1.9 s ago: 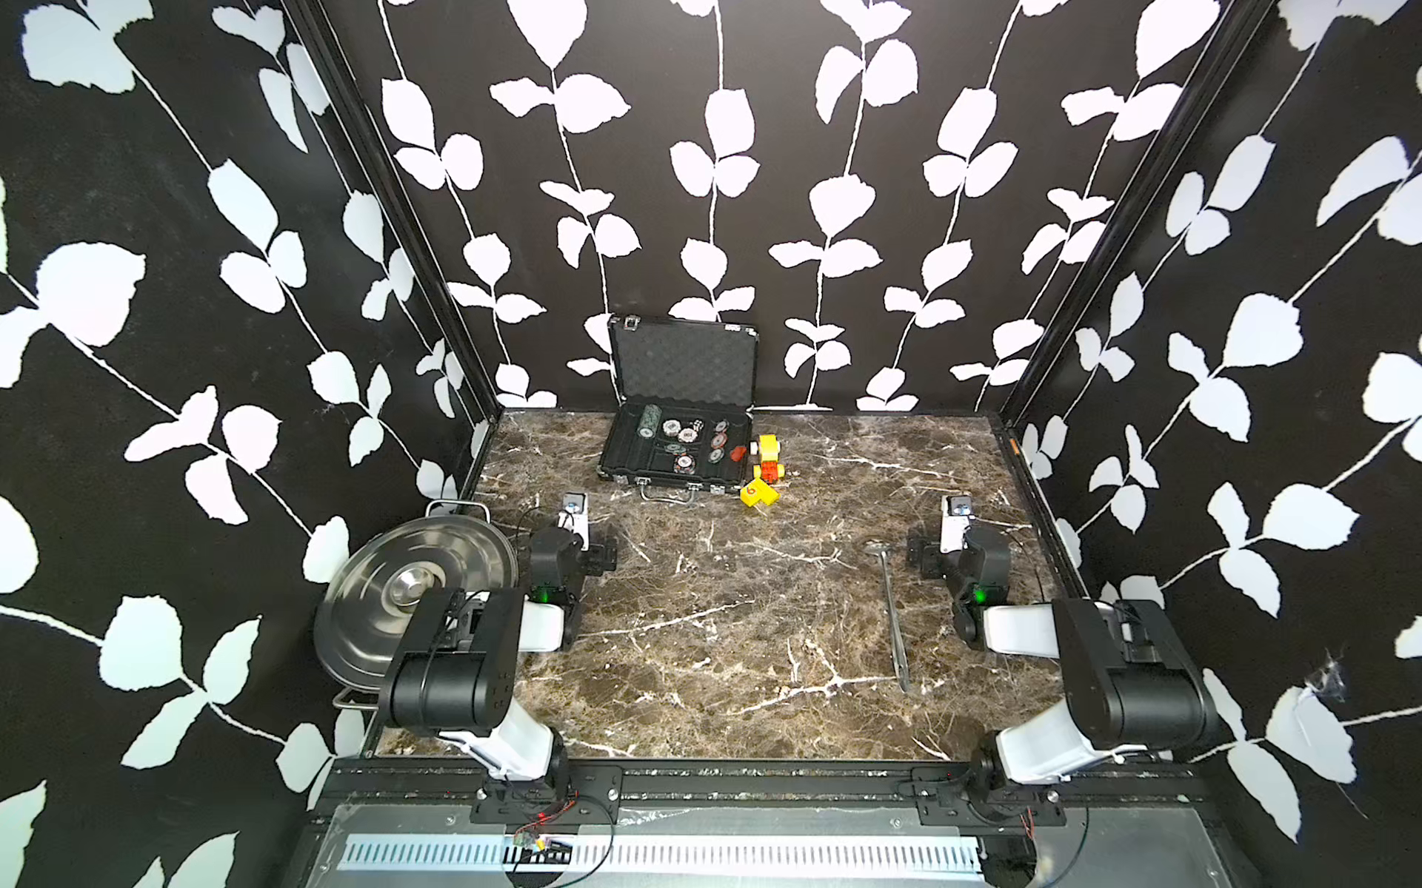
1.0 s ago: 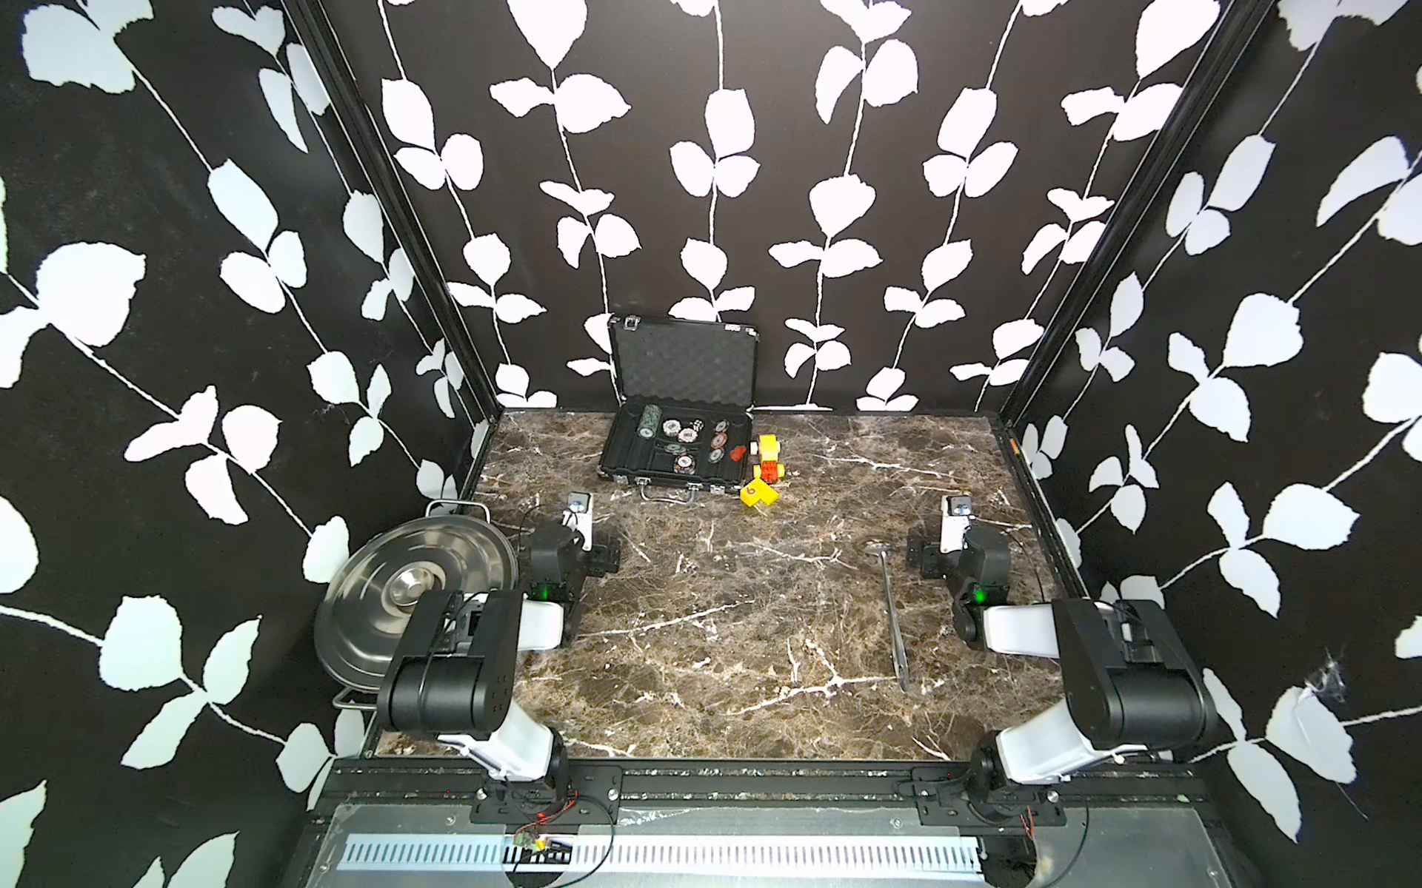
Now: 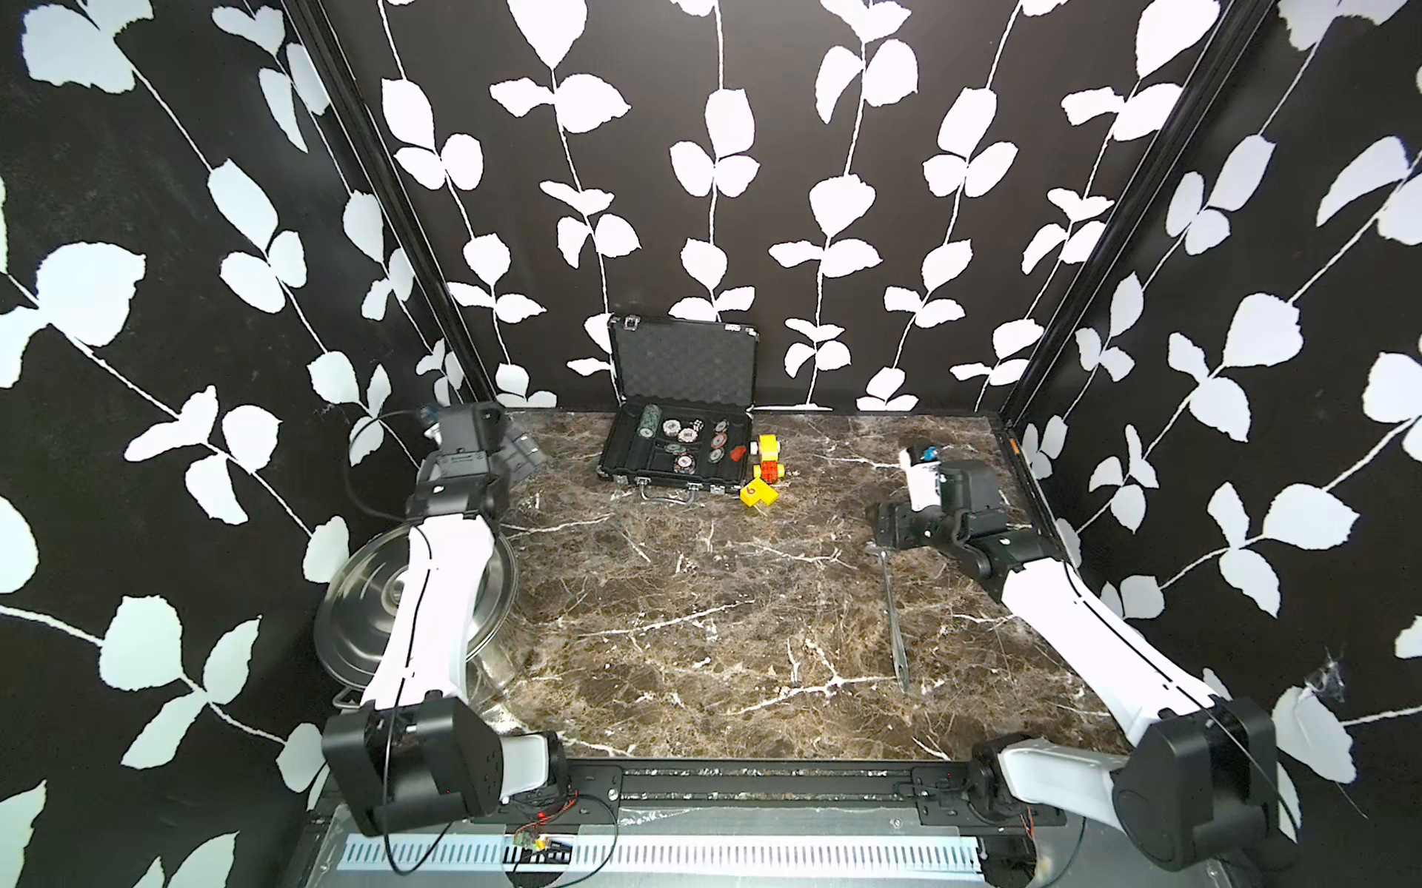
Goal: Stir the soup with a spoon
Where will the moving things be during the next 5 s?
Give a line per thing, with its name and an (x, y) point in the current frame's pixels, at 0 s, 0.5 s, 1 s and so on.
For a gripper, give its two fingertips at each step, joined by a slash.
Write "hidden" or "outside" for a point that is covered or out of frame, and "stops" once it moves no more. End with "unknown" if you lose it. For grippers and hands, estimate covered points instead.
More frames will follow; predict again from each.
stainless steel pot: (431, 615) (431, 615) (433, 613) (442, 600) (493, 569) (606, 584) (679, 595) stops
round steel pot lid: (416, 599) (416, 599) (418, 597) (428, 583) (487, 549) (600, 565) (678, 579) stops
left gripper: (531, 440)/(547, 466) (484, 460)/(473, 488) (487, 448)/(473, 482) (508, 445)/(498, 478) (599, 456)/(583, 486) (711, 490)/(699, 514) (811, 509)/(805, 530) (811, 509)/(812, 536) (636, 485)/(642, 523) (574, 512)/(580, 547) (567, 519)/(571, 553)
right gripper: (875, 511)/(878, 542) (844, 528)/(853, 562) (835, 533)/(847, 568) (835, 535)/(847, 569) (835, 537)/(847, 571) (837, 538)/(848, 573) (847, 541)/(856, 575) (843, 551)/(859, 584) (778, 581)/(798, 614) (708, 574)/(724, 603) (684, 571)/(702, 599)

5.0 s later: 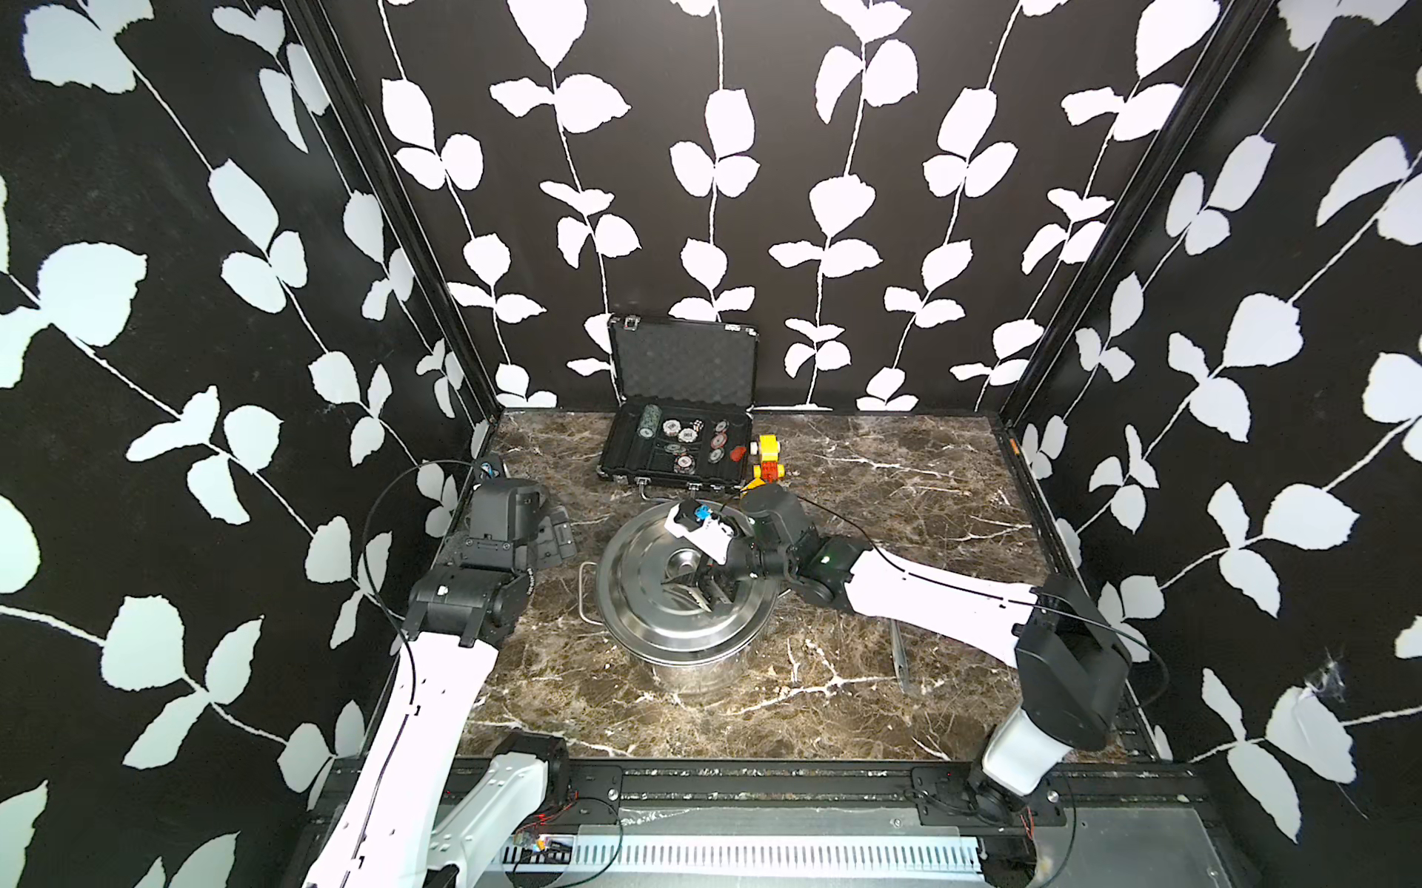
round steel pot lid: (687, 579) (687, 575) (691, 566) (842, 508) (975, 578) (984, 584) (975, 591) (967, 613) stops
left gripper: (567, 519)/(571, 553) (567, 522)/(571, 555) (555, 524)/(558, 559) (559, 521)/(562, 558) (583, 517)/(590, 553) (589, 517)/(596, 555) (589, 519)/(596, 557) (589, 519)/(596, 559) (584, 522)/(589, 562) (597, 530)/(597, 568) (611, 542)/(605, 576)
right gripper: (684, 571)/(702, 599) (684, 564)/(696, 586) (687, 557)/(700, 579) (838, 488)/(844, 511) (962, 559)/(960, 582) (960, 559)/(960, 582) (944, 571)/(944, 593) (946, 588)/(949, 610) (942, 584)/(946, 615) (894, 574)/(897, 602) (872, 576)/(874, 599)

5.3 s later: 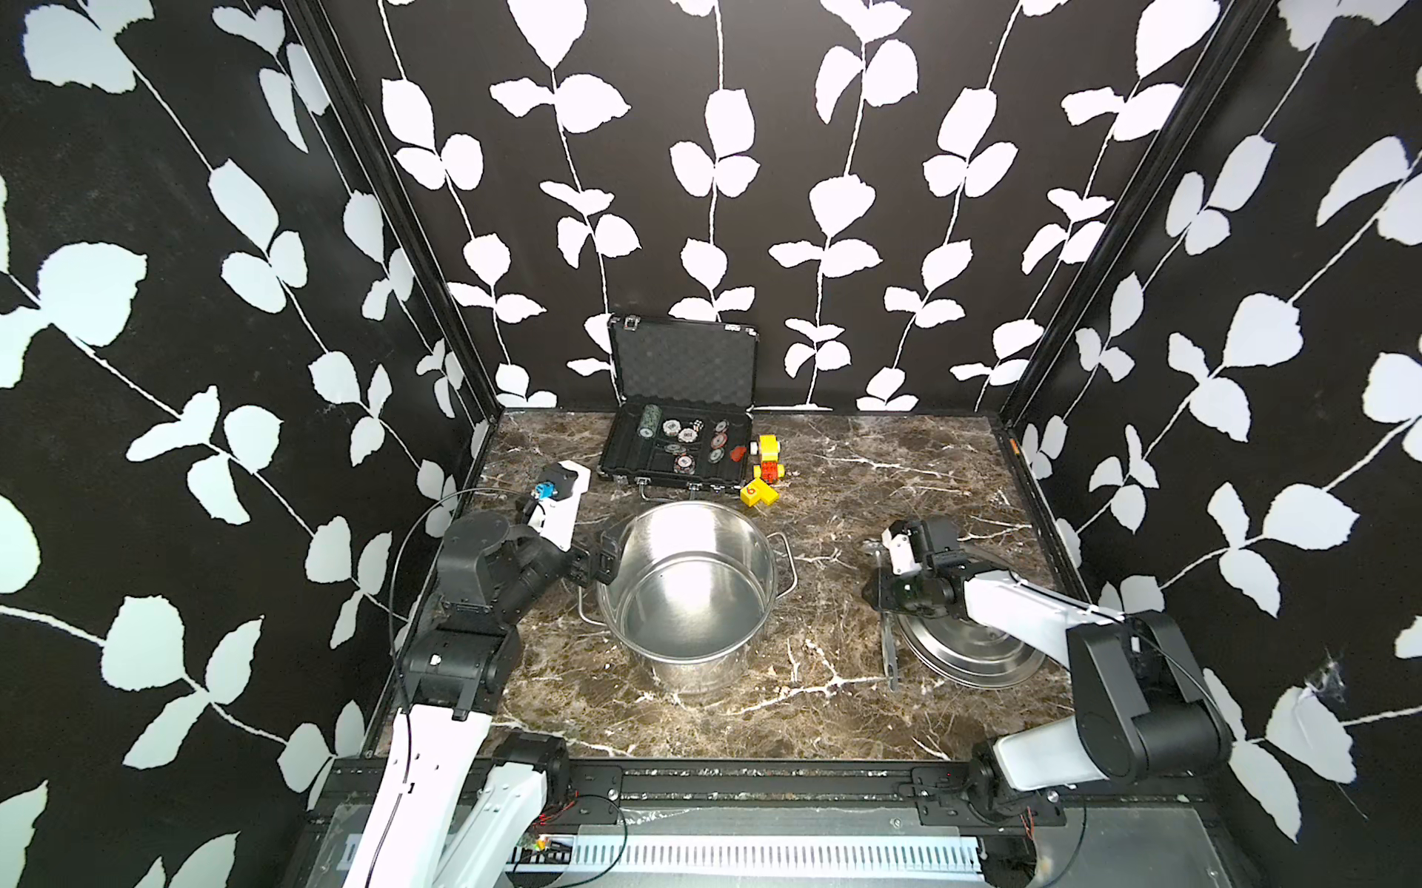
long-handled metal spoon: (884, 606) (873, 594) (862, 582) (849, 582) (834, 587) (787, 549) (725, 575) (676, 603) (651, 596) (648, 572) (702, 568)
left gripper: (620, 551)/(611, 582) (711, 570)/(702, 595) (803, 590)/(794, 609) (875, 619)/(864, 637) (883, 632)/(877, 643) (842, 559)/(839, 567) (762, 539)/(764, 547) (697, 546)/(702, 553) (664, 545)/(671, 552) (663, 516)/(672, 520) (725, 514)/(732, 521)
right gripper: (869, 582)/(871, 602) (862, 573)/(864, 590) (855, 565)/(857, 578) (838, 562)/(840, 571) (821, 562)/(823, 571) (843, 551)/(852, 569) (842, 553)/(856, 576) stops

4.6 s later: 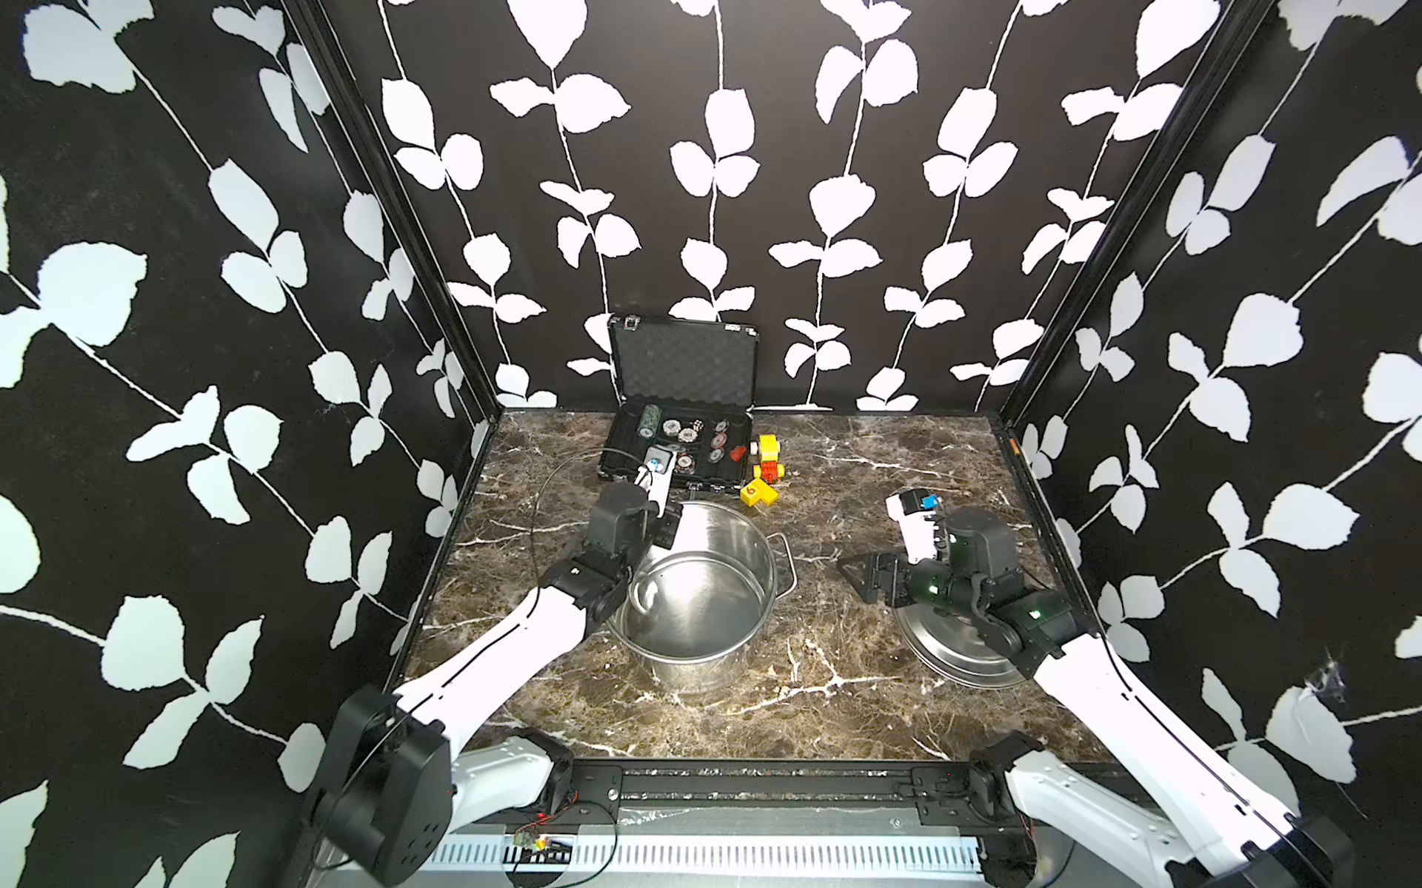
long-handled metal spoon: (653, 566) (714, 569) (745, 588) (723, 620) (678, 615) (651, 592) (664, 590) (691, 604) (717, 619) (689, 620) (656, 610)
left gripper: (671, 508)/(680, 513) (739, 515)/(745, 523) (776, 538)/(780, 547) (759, 569)/(762, 578) (707, 565)/(712, 572) (669, 541)/(677, 546) (683, 538)/(691, 544) (718, 555)/(723, 562) (753, 572)/(756, 580) (719, 567)/(724, 575) (675, 557)/(682, 563)

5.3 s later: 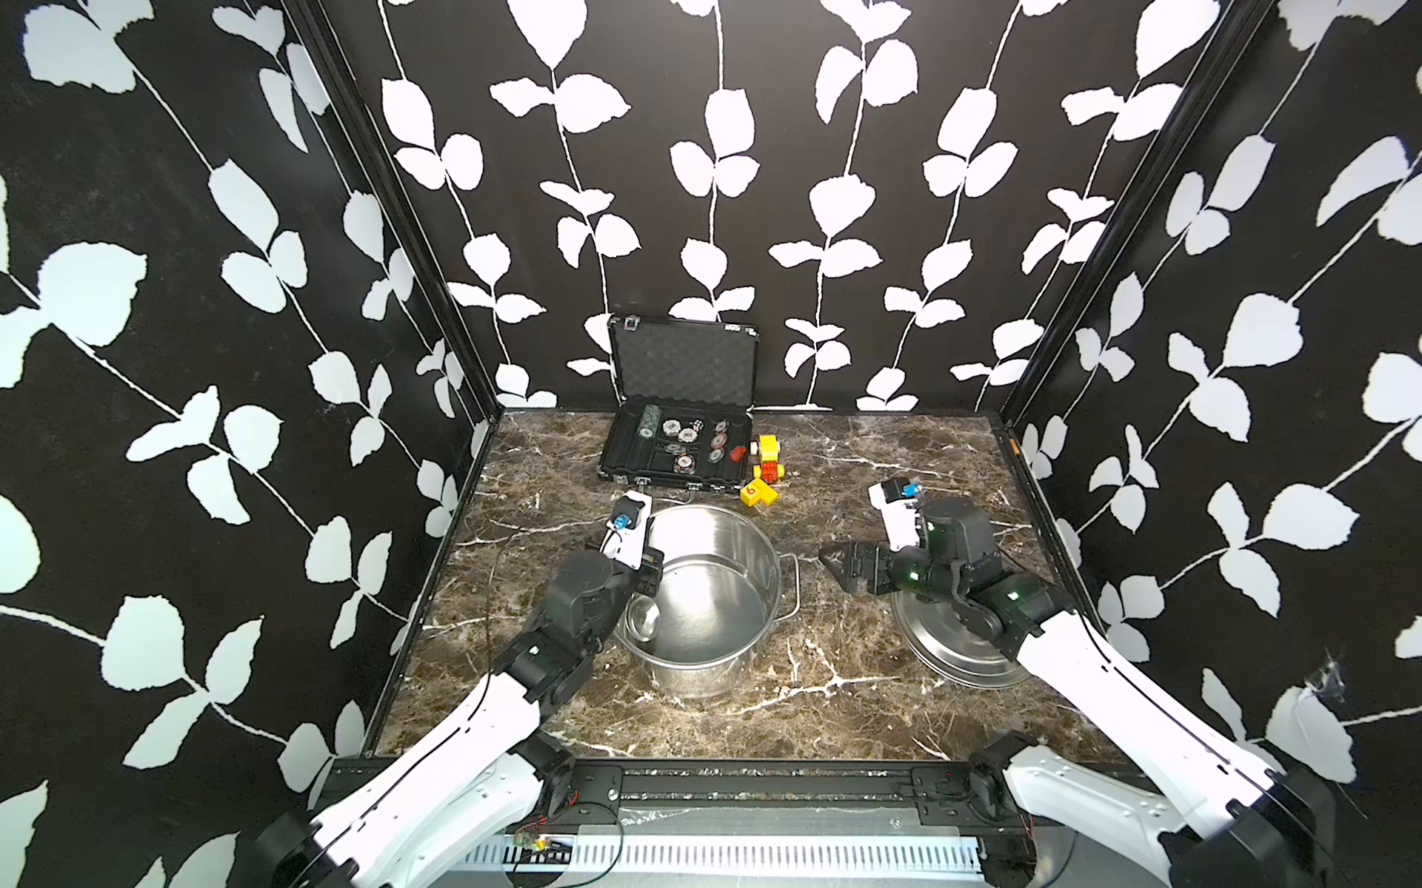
long-handled metal spoon: (644, 597) (682, 569) (724, 569) (744, 594) (716, 614) (673, 619) (656, 601) (657, 581) (693, 564) (744, 582) (726, 618)
left gripper: (653, 551)/(662, 555) (695, 517)/(702, 523) (739, 517)/(744, 525) (765, 541)/(769, 550) (742, 558)/(747, 567) (690, 561)/(697, 568) (661, 542)/(670, 548) (660, 521)/(669, 526) (700, 506)/(707, 513) (760, 539)/(764, 548) (757, 574)/(760, 583)

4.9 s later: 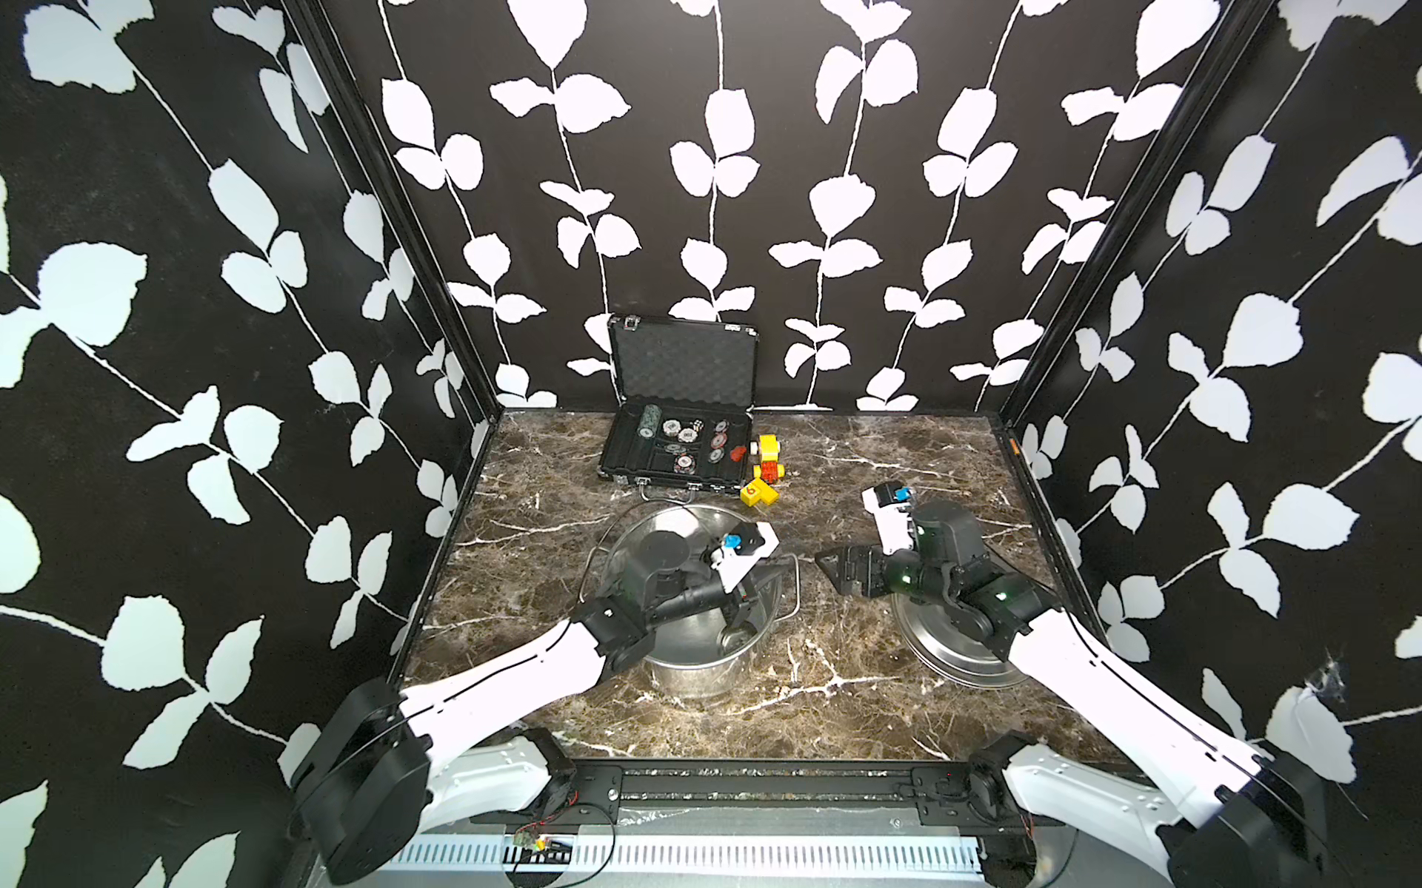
long-handled metal spoon: (738, 613) (690, 624) (653, 611) (659, 584) (704, 557) (743, 573) (735, 608) (696, 622) (665, 614) (651, 599) (699, 580)
left gripper: (769, 571)/(771, 579) (717, 574)/(722, 582) (669, 557)/(676, 563) (671, 535)/(679, 540) (718, 510)/(724, 517) (760, 529)/(765, 538) (763, 565)/(766, 574) (725, 573)/(731, 581) (687, 565)/(694, 570) (664, 552)/(673, 557) (714, 531)/(722, 537)

